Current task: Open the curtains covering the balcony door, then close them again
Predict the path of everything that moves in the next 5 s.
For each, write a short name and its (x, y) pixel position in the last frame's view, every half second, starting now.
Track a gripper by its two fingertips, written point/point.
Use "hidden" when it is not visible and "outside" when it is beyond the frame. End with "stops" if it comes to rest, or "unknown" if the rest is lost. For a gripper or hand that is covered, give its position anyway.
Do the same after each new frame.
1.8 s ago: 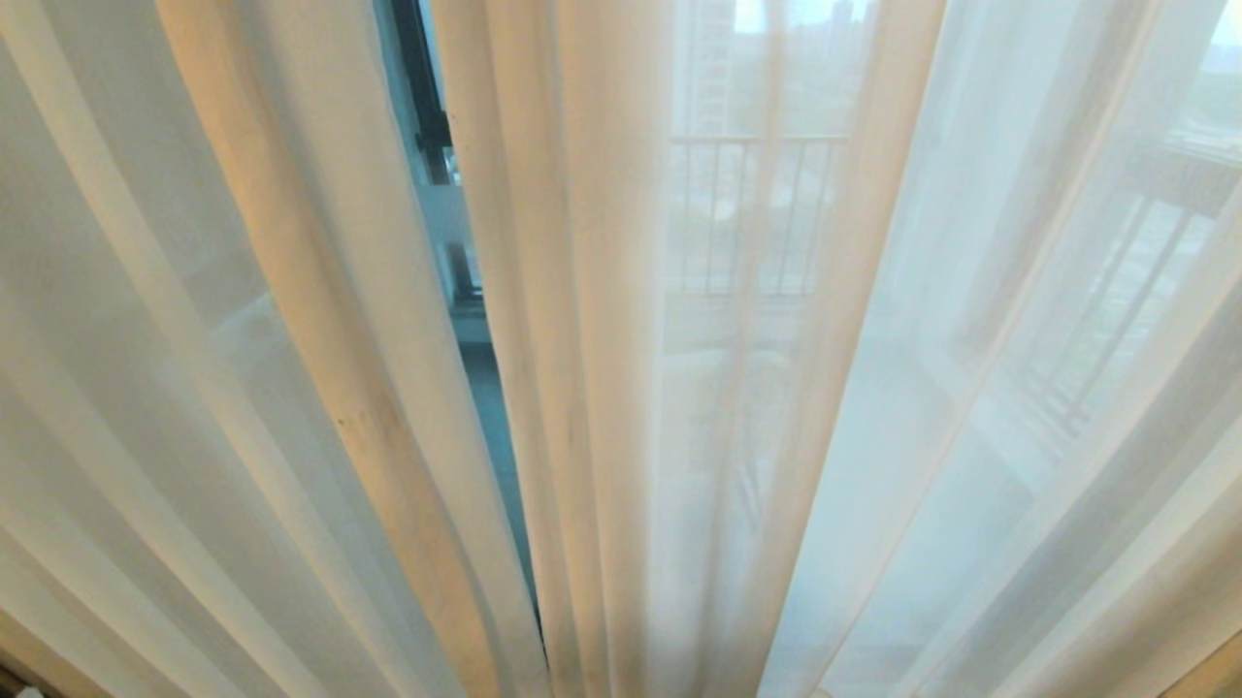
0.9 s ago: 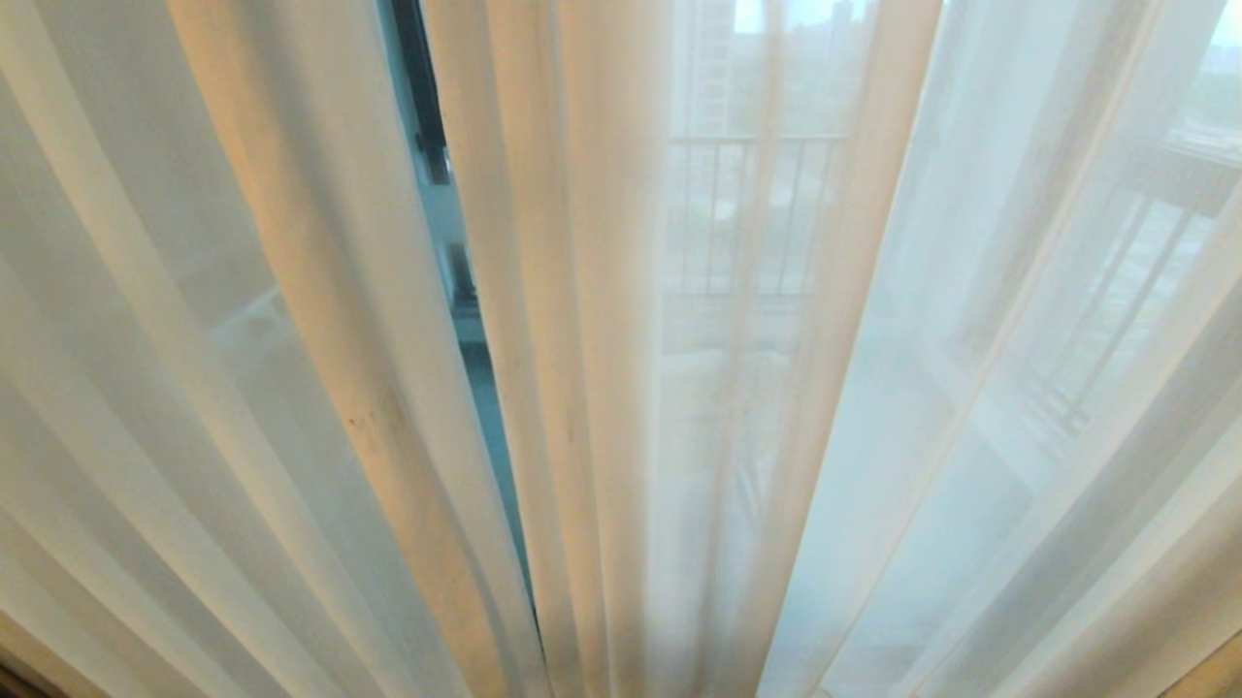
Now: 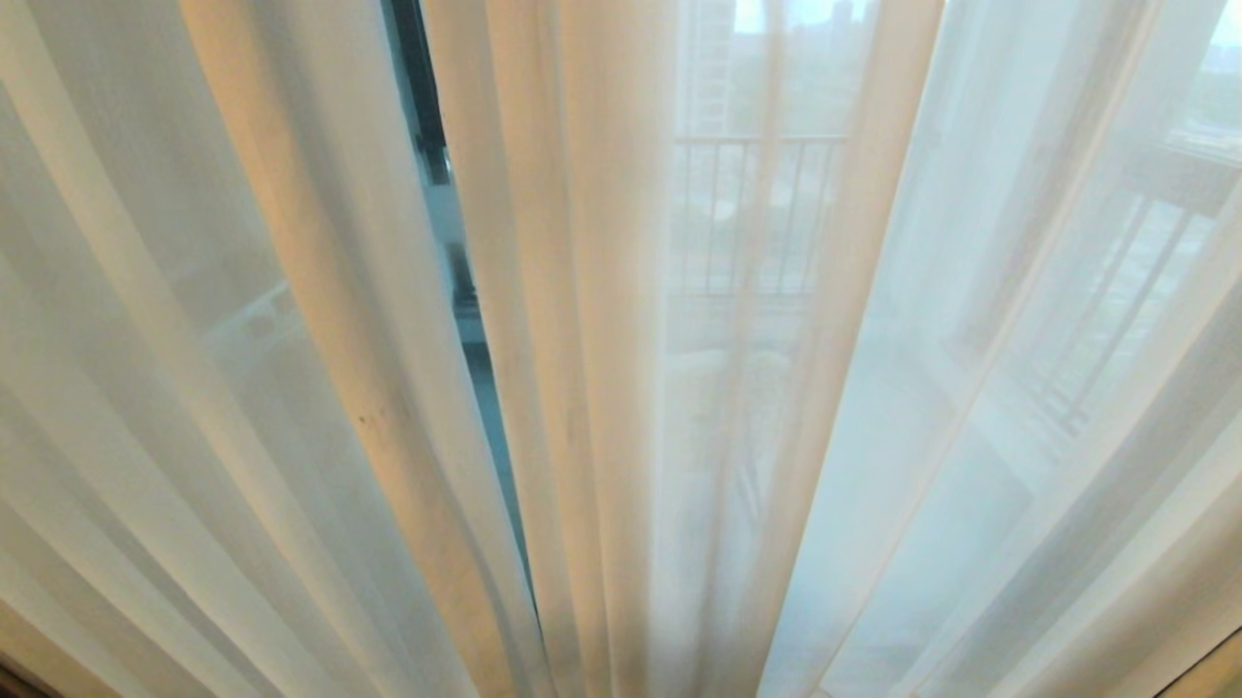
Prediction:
brown curtain panel: (1213, 673) (1213, 673) (1211, 673) (1209, 671) (1197, 659) (1182, 638) (1165, 597) (1148, 557) (1127, 507) (1108, 446) (1110, 450)

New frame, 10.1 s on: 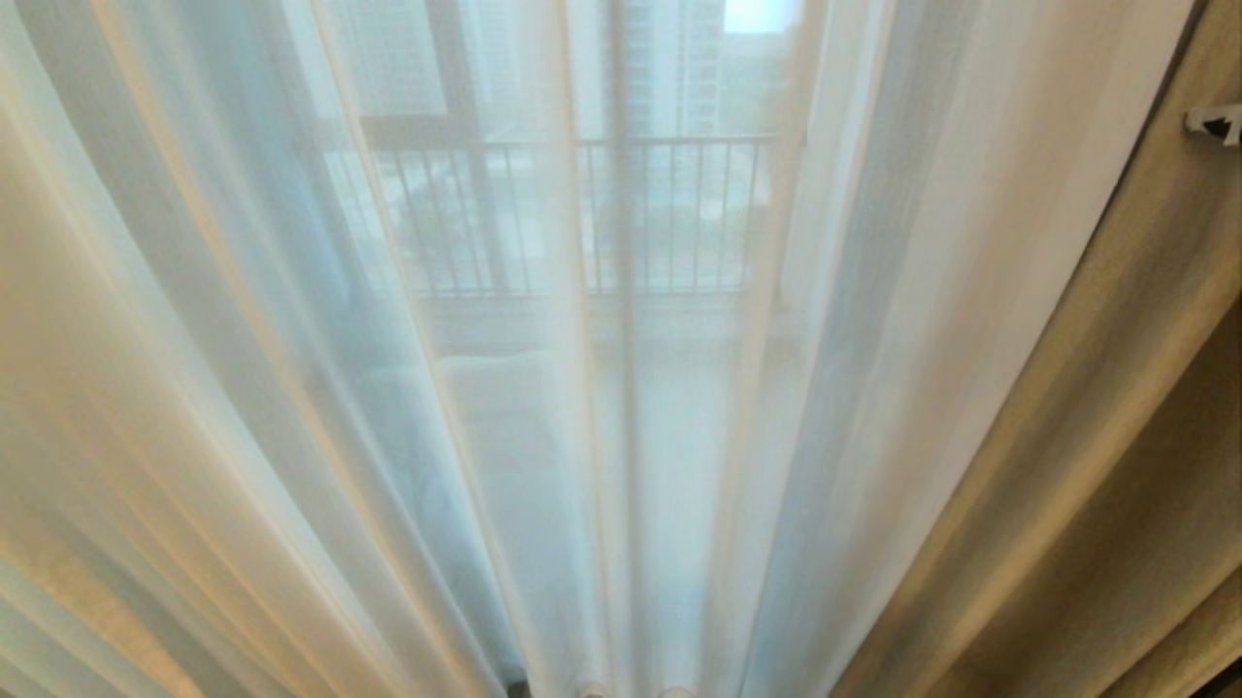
brown curtain panel: (1100, 446) (1099, 439) (1090, 430) (1080, 422) (1071, 413) (1041, 387) (1015, 369) (986, 361) (961, 357) (942, 355) (933, 353)
robot's right gripper: (1186, 125)/outside (1225, 126)/outside outside outside (1188, 18)/(1194, 18) (1062, 30)/(1067, 29) (932, 36)/(938, 35) (837, 51)/(843, 49) (723, 55)/(728, 54) (657, 90)/(662, 88) (643, 105)/(649, 103)

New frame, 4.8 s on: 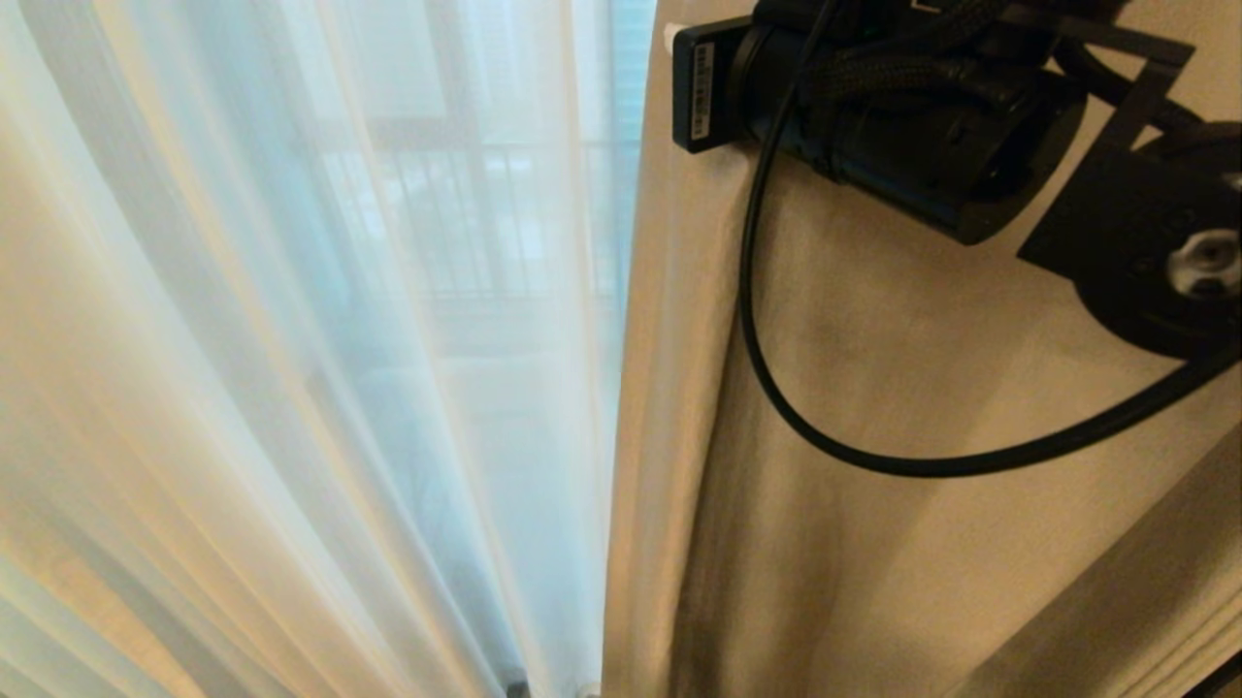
brown curtain panel: (931, 353) (937, 353) (947, 355) (978, 358) (977, 353) (931, 345) (847, 332) (815, 327) (776, 322) (706, 322) (670, 330)
robot's right gripper: (643, 101)/(649, 100) (655, 94)/(660, 93) (718, 76)/(723, 74) (763, 31)/(833, 17) (779, 33)/(895, 9) (859, 53)/(994, 24) (985, 110)/(1115, 76) (1235, 200)/(1238, 199) outside outside (1231, 642)/(1235, 641)

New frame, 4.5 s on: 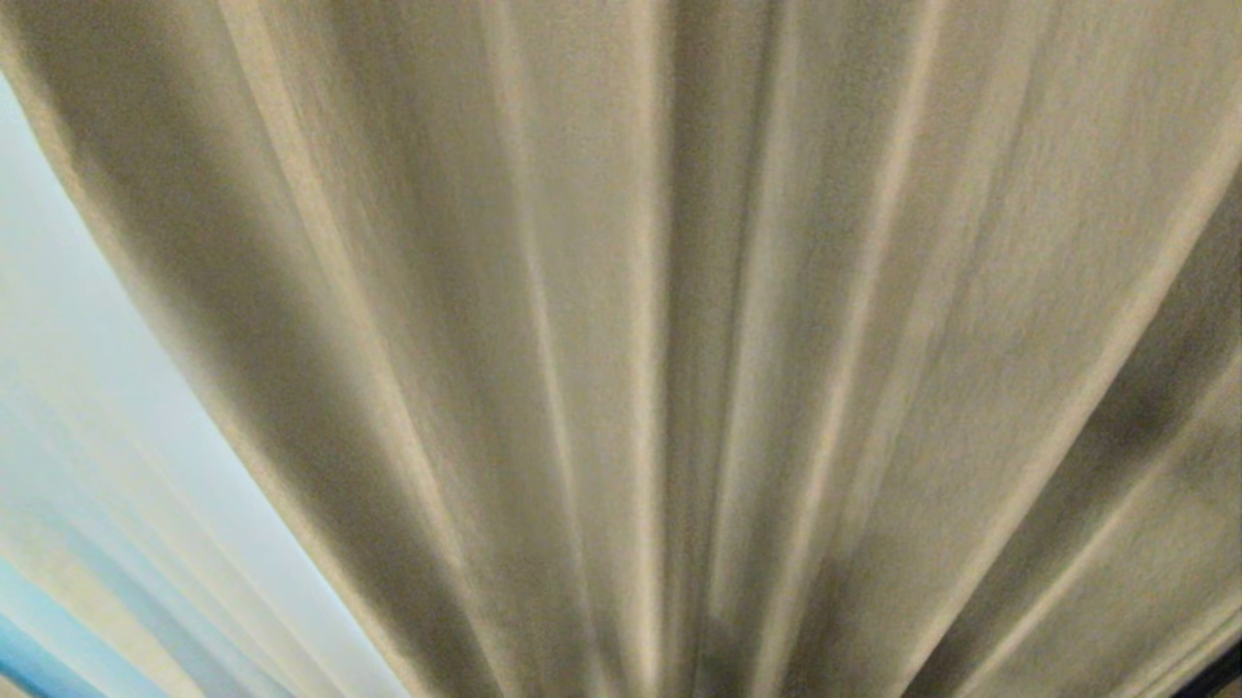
brown curtain panel: (708, 322) (672, 329) (653, 334) (638, 340) (632, 343) (629, 345) (630, 343) (632, 339) (633, 337) (634, 337) (643, 335)
brown curtain panel: hidden (12, 686) (27, 674) (43, 663) (49, 657) (49, 657) (62, 643) (77, 626) (83, 619) (85, 616) (95, 594)
robot's right gripper: outside (1231, 632)/(1235, 631) outside outside stops

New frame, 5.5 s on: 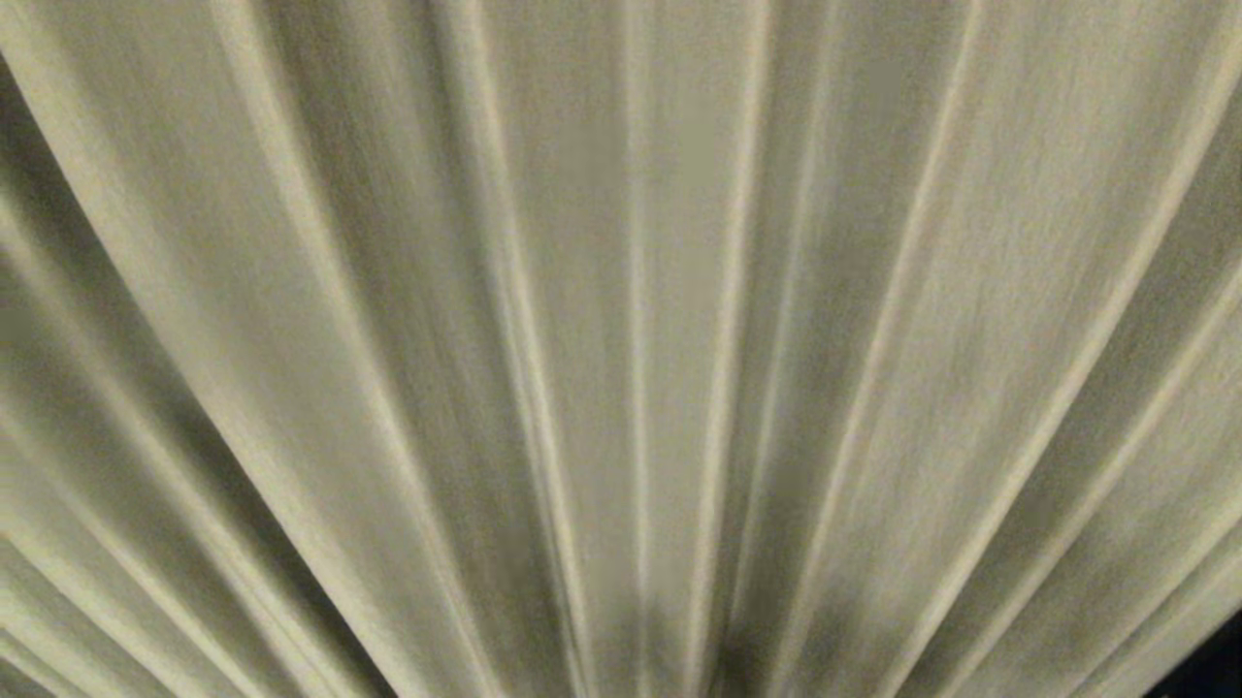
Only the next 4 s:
brown curtain panel: (660, 332) (700, 326) (750, 324) (801, 329) (846, 335) (889, 341) stops
brown curtain panel: (115, 553) (140, 480) (174, 419) (197, 391) (231, 370) (270, 359) stops

